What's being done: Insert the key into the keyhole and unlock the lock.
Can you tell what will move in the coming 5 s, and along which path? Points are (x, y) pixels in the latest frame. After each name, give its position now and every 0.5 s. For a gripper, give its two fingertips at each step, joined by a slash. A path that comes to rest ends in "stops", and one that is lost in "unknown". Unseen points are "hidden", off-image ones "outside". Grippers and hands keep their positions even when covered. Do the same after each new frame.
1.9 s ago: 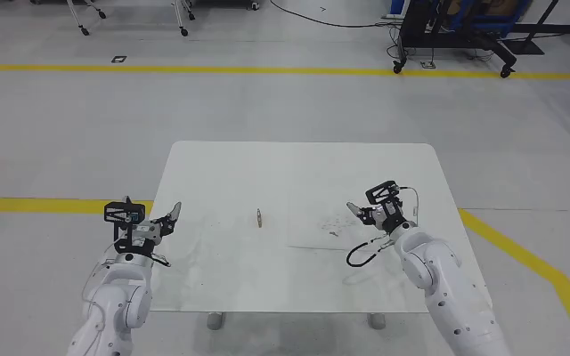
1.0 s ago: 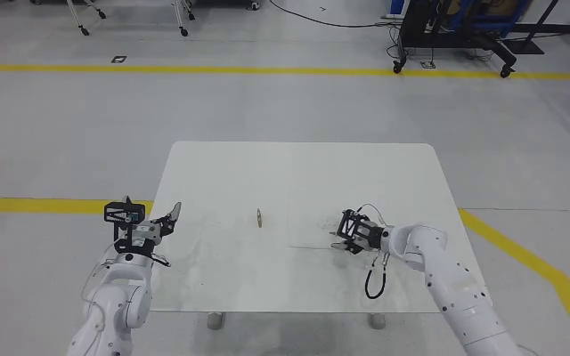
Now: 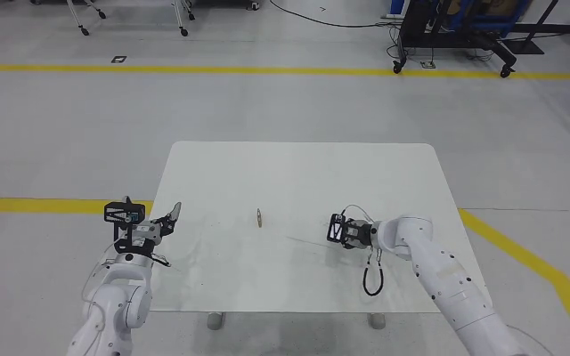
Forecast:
small silver key: hidden hidden hidden hidden hidden hidden hidden (340, 216) (323, 198) (322, 198) (328, 186)
robot's left gripper: (128, 198)/(186, 205) (129, 198)/(186, 205) (133, 199)/(190, 206) (246, 187)/(286, 224) (278, 191)/(309, 228) (275, 197)/(306, 229) (278, 199)/(308, 232) (252, 162)/(295, 194) (252, 163)/(294, 196) (254, 171)/(300, 195) (273, 187)/(295, 178)
robot's right gripper: (330, 233)/(331, 233) (328, 230)/(328, 229) (328, 230)/(328, 229) (328, 230)/(328, 229) (328, 230)/(328, 229) (328, 230)/(328, 229) (328, 220)/(328, 220) (336, 214)/(336, 214) (321, 193)/(321, 193) (321, 191)/(321, 191) (331, 176)/(331, 175)

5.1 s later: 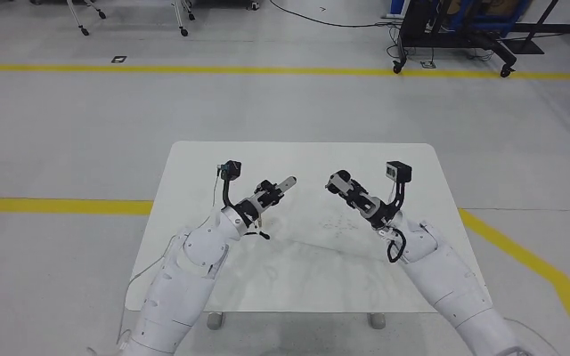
small silver key: (330, 183) (318, 195) (312, 194) (310, 190) (310, 192) (311, 192) stops
robot's left gripper: (273, 187)/(295, 179) (291, 190)/(309, 192) (301, 190)/(308, 191) (306, 192)/(309, 192) (304, 191)/(305, 191) (306, 193)/(307, 193) (306, 195)/(309, 195) (306, 195)/(310, 196) (307, 194)/(307, 194) (303, 192)/(305, 192) (286, 180)/(320, 206)
robot's right gripper: (331, 176)/(331, 175) (316, 187)/(316, 187) (309, 188)/(309, 188) (307, 185)/(307, 185) (307, 188)/(306, 188) (310, 187)/(310, 187) (309, 186)/(309, 186) (309, 186)/(309, 186) (308, 188)/(308, 188) (311, 186)/(311, 186) (314, 184)/(314, 184)

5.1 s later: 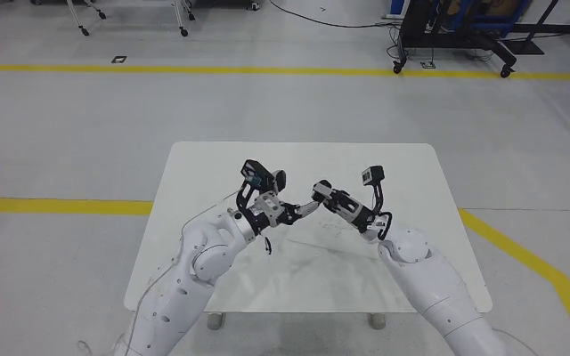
robot's left gripper: (285, 175)/(320, 209) (285, 180)/(313, 211) (283, 179)/(314, 210) (280, 176)/(308, 203) (270, 171)/(304, 197) (268, 177)/(287, 176) (293, 186)/(300, 182) (298, 187)/(303, 183) (303, 192)/(308, 189) stops

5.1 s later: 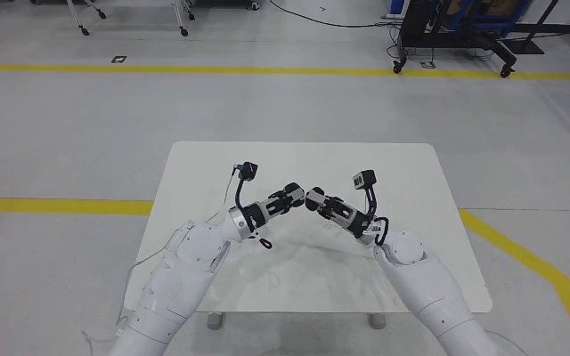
small silver key: (305, 195) (305, 196) (306, 194) (306, 192) (304, 189) (304, 193) (311, 209) (316, 217) (318, 219) (326, 213) (337, 206)
robot's left gripper: (305, 191)/(305, 191) (302, 188)/(303, 188) (304, 193)/(309, 192) (307, 193)/(307, 193) (300, 187)/(300, 187) (298, 188)/(298, 188) (311, 213)/(311, 213) (313, 217)/(314, 217) (315, 217)/(315, 217) (308, 207)/(317, 212) (268, 192)/(302, 210)
robot's right gripper: (307, 192)/(307, 192) (309, 191)/(309, 191) (310, 189)/(310, 190) (309, 190)/(308, 190) (319, 184)/(310, 191) (322, 197)/(318, 195) (328, 223)/(324, 206) (321, 221)/(319, 214) (319, 220)/(319, 218) (327, 211)/(327, 211) (338, 205)/(338, 205)

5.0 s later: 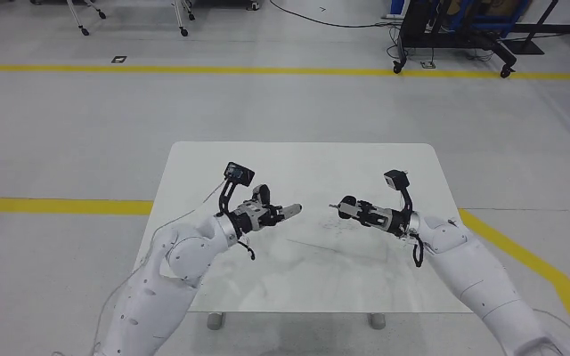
small silver key: (337, 206) (337, 206) (337, 206) (337, 206) (337, 206) (337, 206) (337, 206) (337, 206) (337, 206) (337, 206) (317, 194)
brass padlock: hidden hidden hidden (260, 218) (262, 218) (265, 218) (267, 218) (270, 221) (276, 218) (282, 205) (284, 191)
robot's left gripper: (268, 192)/(302, 210) (223, 211)/(270, 225) (240, 216)/(271, 225) (249, 211)/(268, 216) (258, 216)/(259, 216) (263, 217)/(264, 218) (265, 216)/(269, 217) (264, 213)/(272, 216) (270, 214)/(270, 214) (280, 197)/(280, 197) (281, 180)/(281, 180)
robot's right gripper: (338, 205)/(338, 205) (338, 205)/(338, 205) (338, 205)/(338, 205) (338, 205)/(338, 205) (338, 205)/(338, 205) (338, 205)/(338, 205) (338, 205)/(338, 205) (338, 205)/(338, 205) (338, 205)/(338, 205) (338, 205)/(338, 205) (316, 195)/(316, 195)

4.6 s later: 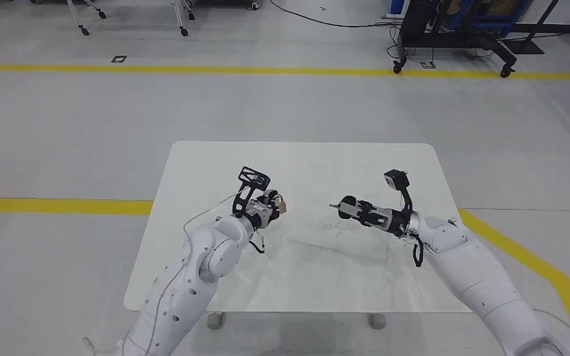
small silver key: (337, 206) (312, 191) (306, 193) (300, 194) (299, 197) (304, 196) (306, 195) stops
brass padlock: (281, 205) (285, 188) (287, 184) (289, 181) (291, 178) (292, 180) (294, 183) stops
robot's left gripper: (280, 197)/(280, 198) (286, 180)/(286, 180) (288, 176)/(288, 175) (293, 174)/(293, 174) (293, 172)/(293, 171) (294, 174)/(294, 173) (297, 177)/(297, 176) stops
robot's right gripper: (338, 205)/(338, 205) (313, 190)/(313, 190) (310, 183)/(310, 183) (302, 191)/(302, 192) (301, 195)/(301, 195) (308, 193)/(308, 193) stops

